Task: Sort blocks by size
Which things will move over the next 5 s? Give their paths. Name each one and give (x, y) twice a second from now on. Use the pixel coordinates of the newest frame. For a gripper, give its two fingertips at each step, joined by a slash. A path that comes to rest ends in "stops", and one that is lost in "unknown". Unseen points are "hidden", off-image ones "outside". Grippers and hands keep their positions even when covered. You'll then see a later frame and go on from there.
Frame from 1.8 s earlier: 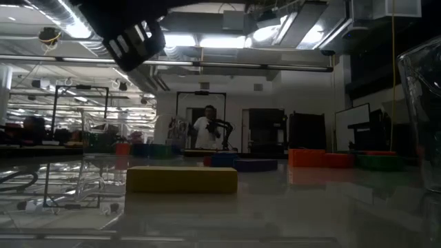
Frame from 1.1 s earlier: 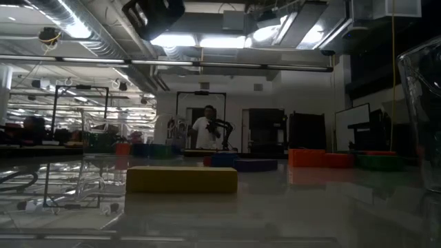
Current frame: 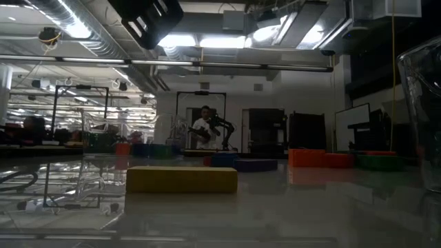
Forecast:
long red block: (307, 158) (307, 158) (307, 158) (307, 158) (307, 158) (306, 146) (304, 131) (331, 23) hidden hidden hidden
robot's left gripper: outside outside outside outside outside (78, 50)/(59, 31) (78, 75)/(60, 61) (81, 76)/(65, 61) stops
robot's right gripper: outside outside (343, 28)/(323, 33) (313, 116)/(304, 113) (298, 139)/(292, 137) (304, 153)/(297, 149) (299, 140)/(296, 140) (319, 6)/(315, 19) outside outside outside

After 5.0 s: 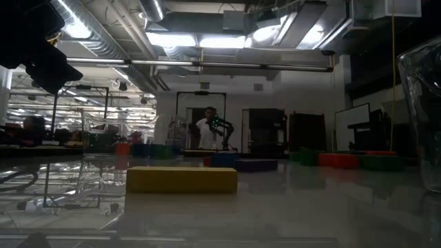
green block: (309, 157) (309, 157) (309, 157) (309, 157) (309, 157) (302, 158) (232, 119) (156, 61) (137, 38) stops
robot's left gripper: (80, 76)/(65, 61) (80, 78)/(65, 61) (80, 77)/(64, 62) (81, 76)/(64, 63) (81, 76)/(64, 63) (81, 77)/(66, 62) (98, 64)/(89, 48) (123, 55)/(117, 42) (132, 58)/(126, 44) (137, 54)/(130, 40) (146, 61)/(141, 51)
robot's right gripper: outside (331, 60)/(312, 61) (326, 124)/(311, 122) (320, 140)/(303, 138) (321, 153)/(305, 150) (304, 155)/(300, 155) (246, 129)/(244, 132) (154, 45)/(153, 52) (134, 21)/(136, 27) stops

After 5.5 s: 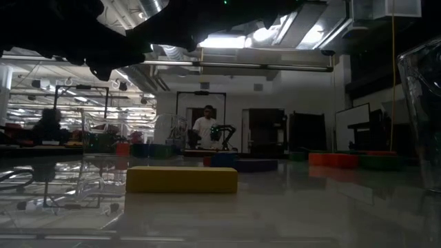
green block: (139, 41) (136, 36) (136, 36) (139, 38) (143, 53) (141, 78) (141, 93) (141, 96) (140, 150) stops
robot's left gripper: (145, 59)/(141, 51) (148, 52)/(138, 34) (144, 44)/(140, 40) (144, 44)/(140, 39) (156, 59)/(156, 56) (149, 87)/(153, 87) (137, 101)/(146, 98) (143, 104)/(152, 100) stops
robot's right gripper: (134, 21)/(136, 26) (133, 16)/(135, 22) (133, 17)/(135, 23) (133, 19)/(138, 29) (170, 10)/(179, 19) (268, 42)/(275, 47) (317, 89)/(326, 89) (336, 129)/(347, 128) (340, 145)/(352, 144) (343, 159)/(352, 158) (354, 141)/(359, 141)

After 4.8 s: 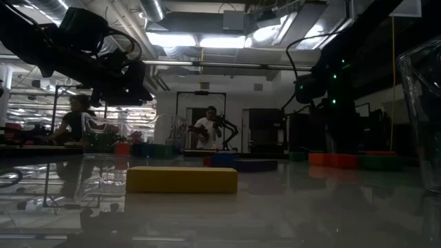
small green block: (297, 156) (297, 156) (297, 156) (297, 156) (297, 156) (297, 156) (297, 156) (297, 156) (297, 156) (265, 136) (225, 111)
robot's left gripper: (143, 104)/(152, 100) (143, 104)/(152, 100) (138, 112)/(147, 110) stops
robot's right gripper: (347, 156)/(351, 155) (351, 108)/(356, 112) outside outside outside (357, 110)/(350, 112) (302, 120)/(311, 119) (307, 146)/(316, 141) (316, 155)/(325, 152) (316, 155)/(321, 154) (236, 125)/(242, 132)

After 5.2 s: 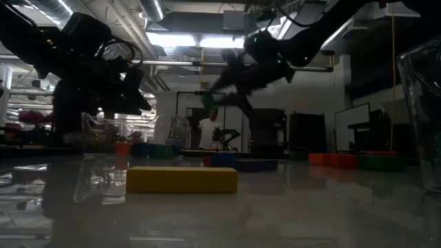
small green block: (209, 101) (185, 97) (173, 113) (172, 142) stops
robot's left gripper: (142, 114)/(150, 110) (154, 99)/(161, 93) stops
robot's right gripper: (207, 93)/(212, 103) (179, 82)/(184, 91) (169, 91)/(176, 100) (182, 84)/(191, 96) (262, 123)/(275, 126) (287, 140)/(303, 139) (289, 145)/(306, 143) (295, 141)/(307, 140) (281, 142)/(294, 143) (286, 151)/(299, 151) (286, 146)/(299, 145)

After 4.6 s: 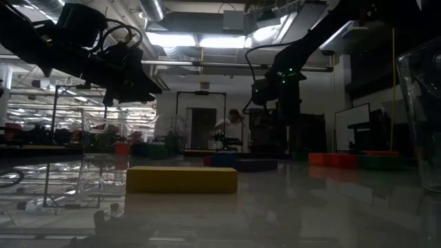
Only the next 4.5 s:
robot's left gripper: (155, 99)/(162, 93) (155, 99)/(162, 93) (154, 101)/(161, 96) (154, 101)/(161, 95) (154, 101)/(161, 95) (155, 101)/(161, 95) (153, 106)/(159, 101) (153, 106)/(159, 101) (161, 98)/(163, 87) (160, 77)/(157, 61)
robot's right gripper: (285, 151)/(298, 151) (287, 145)/(300, 144) (287, 145)/(300, 144) (296, 140)/(309, 138) (321, 135)/(331, 131) (334, 124)/(340, 121) (334, 121)/(336, 120) (309, 104)/(313, 98) (306, 113)/(314, 110) (331, 105)/(336, 100)

